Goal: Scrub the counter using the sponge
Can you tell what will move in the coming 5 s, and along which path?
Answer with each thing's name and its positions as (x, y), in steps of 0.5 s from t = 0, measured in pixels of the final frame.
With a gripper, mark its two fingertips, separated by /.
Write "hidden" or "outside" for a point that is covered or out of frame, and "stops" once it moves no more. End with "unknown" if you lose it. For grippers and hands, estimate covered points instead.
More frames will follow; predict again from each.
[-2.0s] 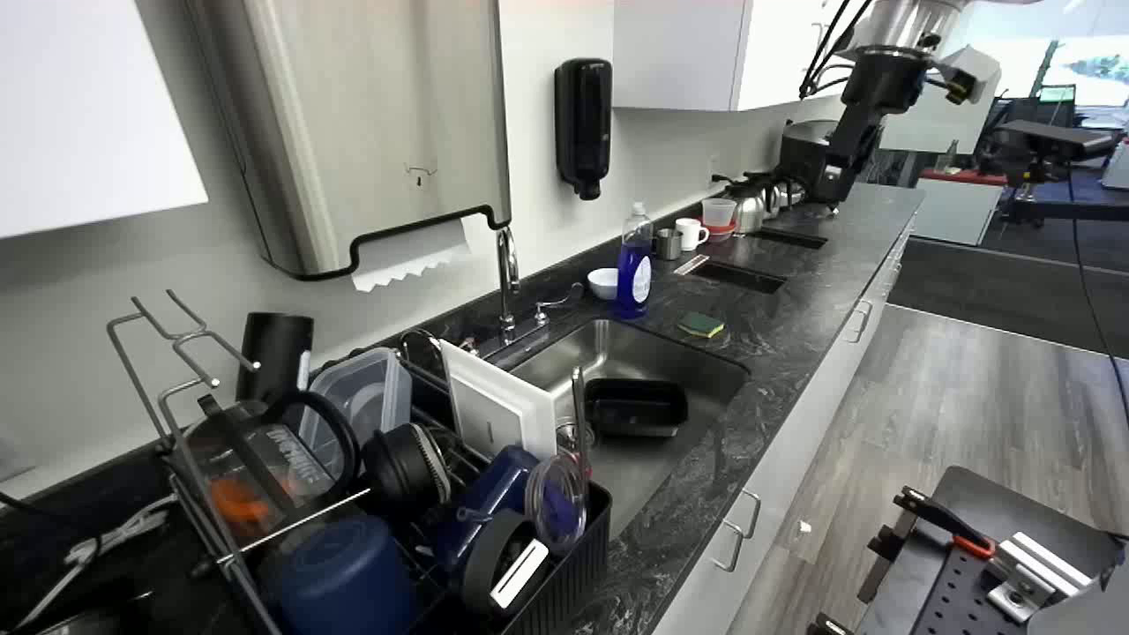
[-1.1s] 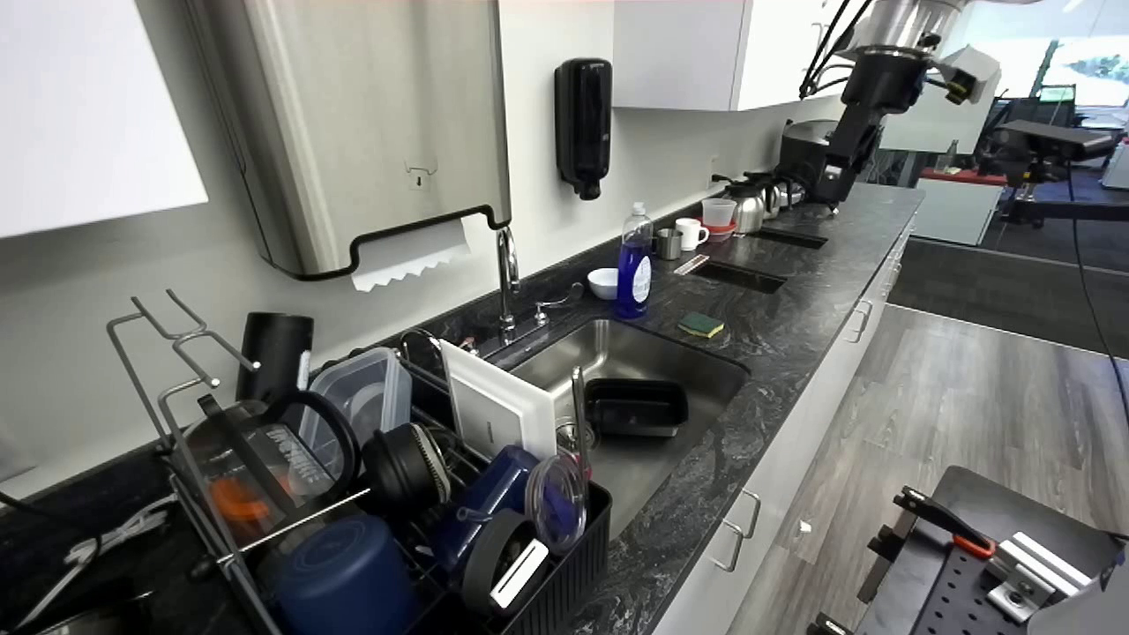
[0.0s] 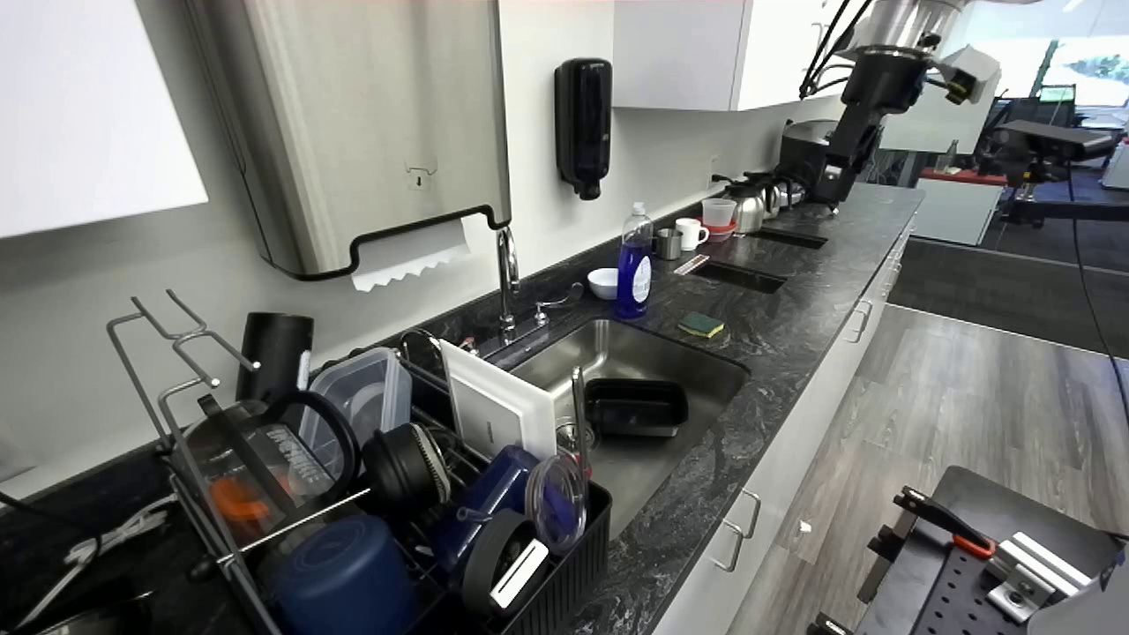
gripper: (835, 198)/(824, 199) (834, 199)/(823, 199) (806, 223)/(791, 229) (789, 237)/(771, 247) (790, 247)/(768, 257) (779, 261)/(755, 270) (778, 259)/(754, 268) (776, 264)/(752, 273) (766, 282)/(743, 292) (748, 296)/(728, 306) (728, 305)/(721, 309)

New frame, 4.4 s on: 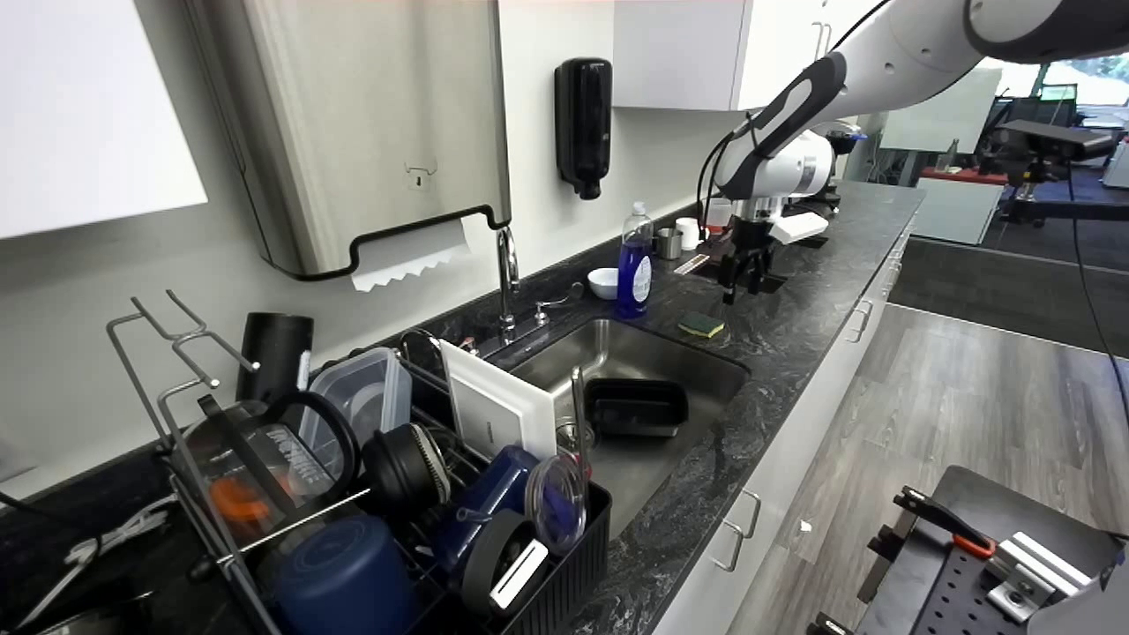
green and yellow sponge: (700, 326) (700, 326) (700, 326) (700, 326) (700, 326) (704, 324) (709, 319) (719, 318) (735, 328) (746, 341) (737, 342)
gripper: (753, 293)/(730, 303) (733, 304)/(723, 310) (712, 311)/(711, 311) (707, 315)/(707, 315) (706, 320)/(706, 320) (702, 324)/(702, 324) (711, 319)/(710, 319) (724, 315)/(724, 315) (736, 325)/(735, 325) (753, 340)/(753, 341) (720, 335)/(720, 336)

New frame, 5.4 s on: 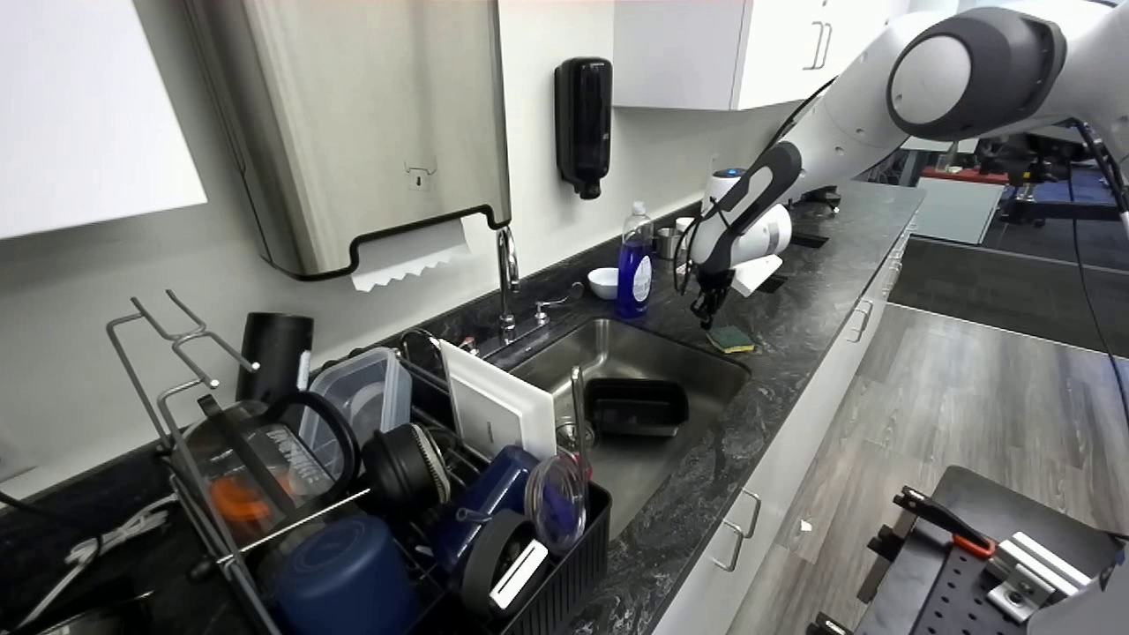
gripper: (706, 327)/(706, 327) (710, 314)/(710, 315) (736, 319)/(736, 320) (744, 335)/(743, 335) (741, 339)/(741, 339) (742, 344)/(742, 344) (736, 340)/(736, 340) (731, 335)/(731, 336) (728, 327)/(728, 328) (727, 322)/(727, 322) (710, 325)/(710, 325)

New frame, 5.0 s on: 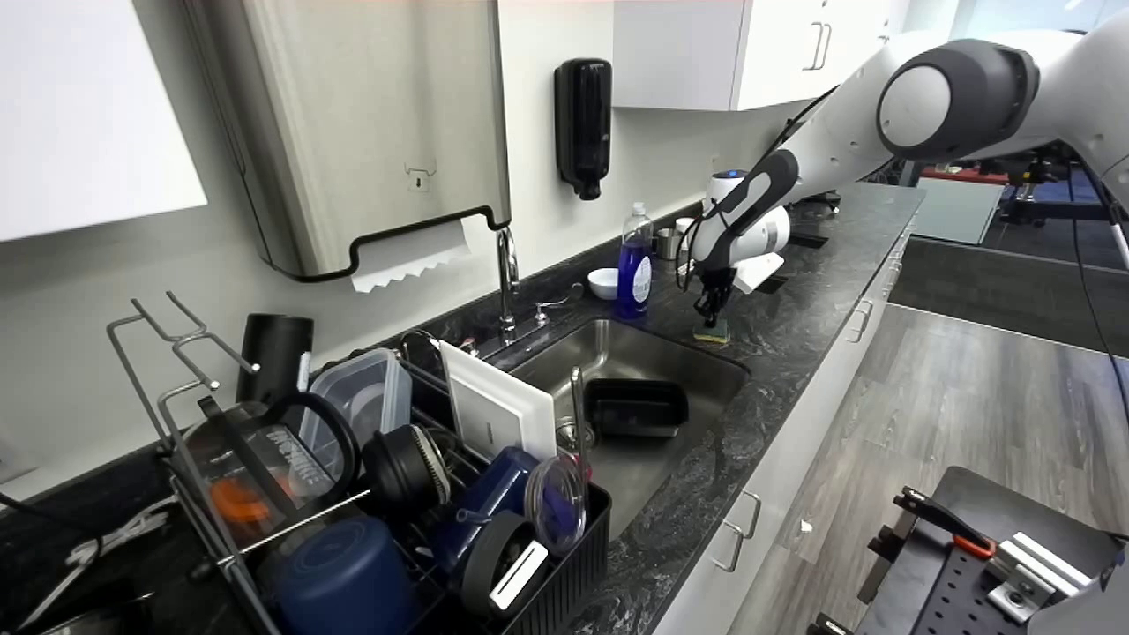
green and yellow sponge: (711, 330) (719, 329) (727, 327) (733, 327) (716, 329) (702, 332) (713, 330) (737, 326) (728, 326) (712, 330) (736, 338)
gripper: (710, 325)/(710, 325) (698, 328)/(698, 328) (716, 325)/(716, 325) (733, 322)/(733, 322) (718, 324)/(718, 325) (699, 327)/(699, 328) (711, 325)/(711, 325) (744, 320)/(744, 320) (728, 321)/(728, 321) (708, 325)/(708, 325) (733, 333)/(733, 333)

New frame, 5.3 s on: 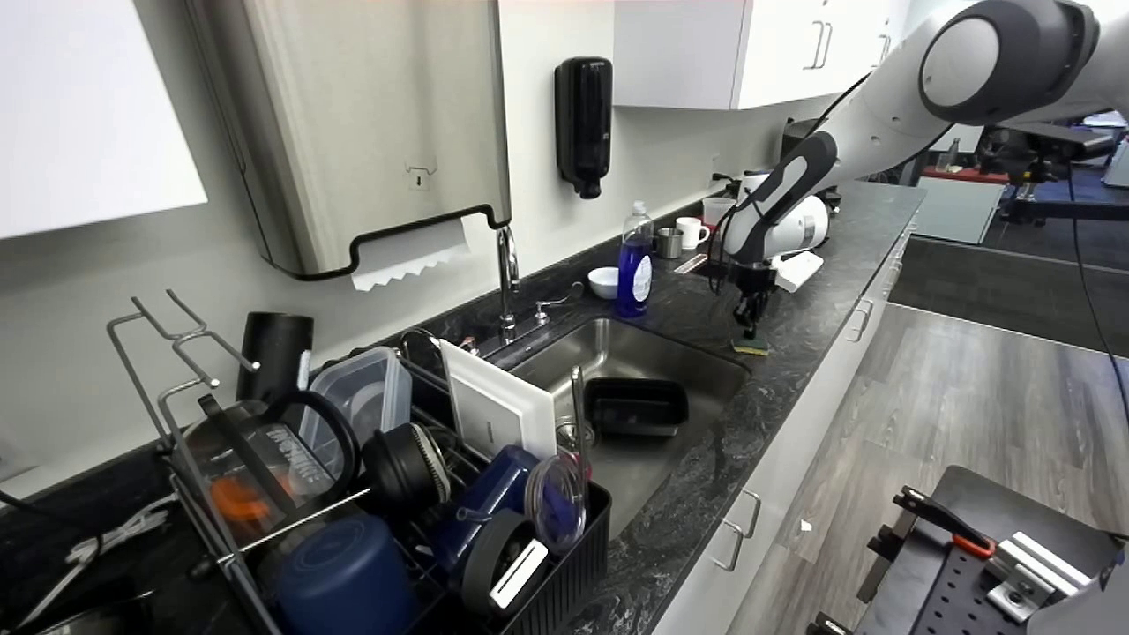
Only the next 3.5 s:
gripper: (750, 338)/(750, 338) (760, 328)/(760, 328) (720, 308)/(720, 308) (720, 299)/(714, 302) (743, 285)/(725, 295) (749, 291)/(727, 304) (750, 300)/(728, 315) (750, 300)/(728, 314)

